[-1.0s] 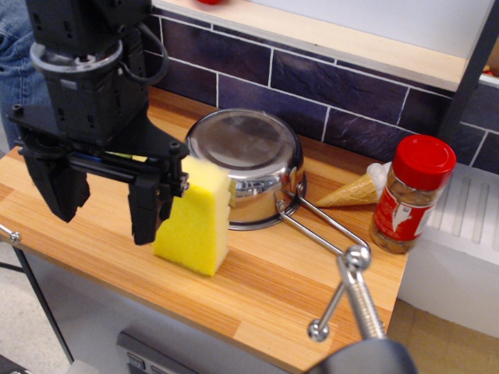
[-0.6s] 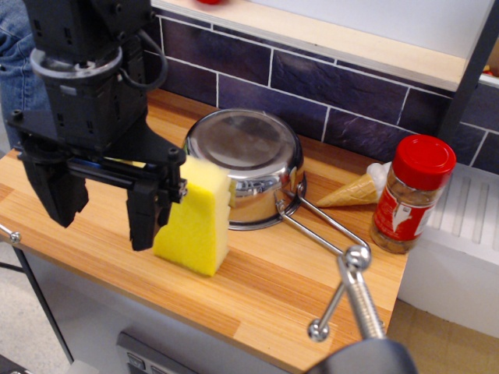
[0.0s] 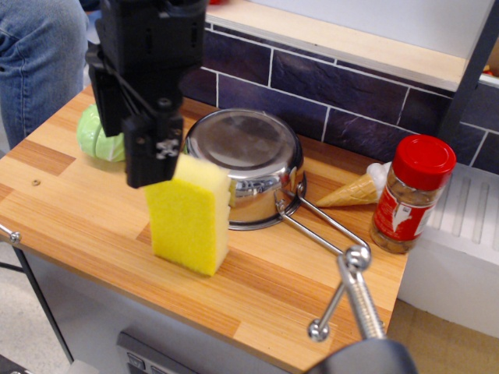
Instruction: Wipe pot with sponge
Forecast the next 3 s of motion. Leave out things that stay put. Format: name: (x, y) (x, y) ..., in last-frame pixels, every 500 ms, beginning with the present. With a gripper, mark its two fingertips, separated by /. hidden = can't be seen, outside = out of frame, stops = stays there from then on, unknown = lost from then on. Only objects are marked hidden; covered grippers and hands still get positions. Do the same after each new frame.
yellow sponge: (189, 214) (189, 214) (189, 214) (192, 211) (195, 206) (207, 138) (225, 112)
black robot gripper: (115, 136)/(148, 183) (164, 138)/(150, 188) (192, 153)/(157, 202) (205, 162)/(174, 198) (208, 166)/(198, 181) (211, 96)/(205, 108) (227, 70)/(224, 80)

